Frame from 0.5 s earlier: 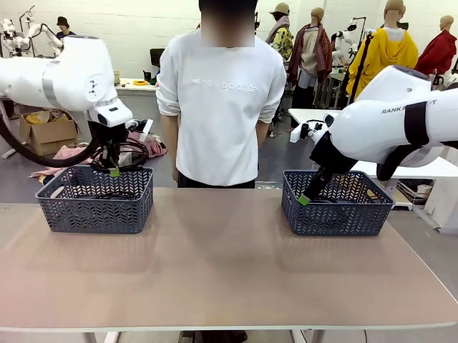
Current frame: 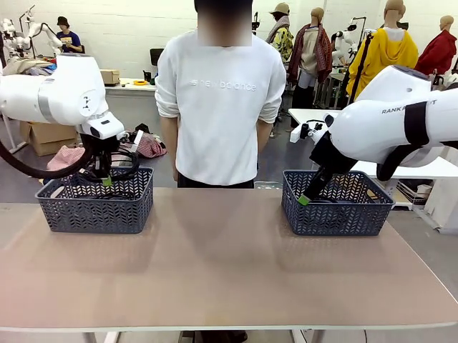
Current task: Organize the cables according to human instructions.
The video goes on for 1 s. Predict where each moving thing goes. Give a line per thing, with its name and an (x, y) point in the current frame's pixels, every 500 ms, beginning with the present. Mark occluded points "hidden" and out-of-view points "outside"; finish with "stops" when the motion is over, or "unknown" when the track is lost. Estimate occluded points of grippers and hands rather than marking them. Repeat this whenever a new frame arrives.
coiled black cable: (110, 166) (114, 191) (114, 196)

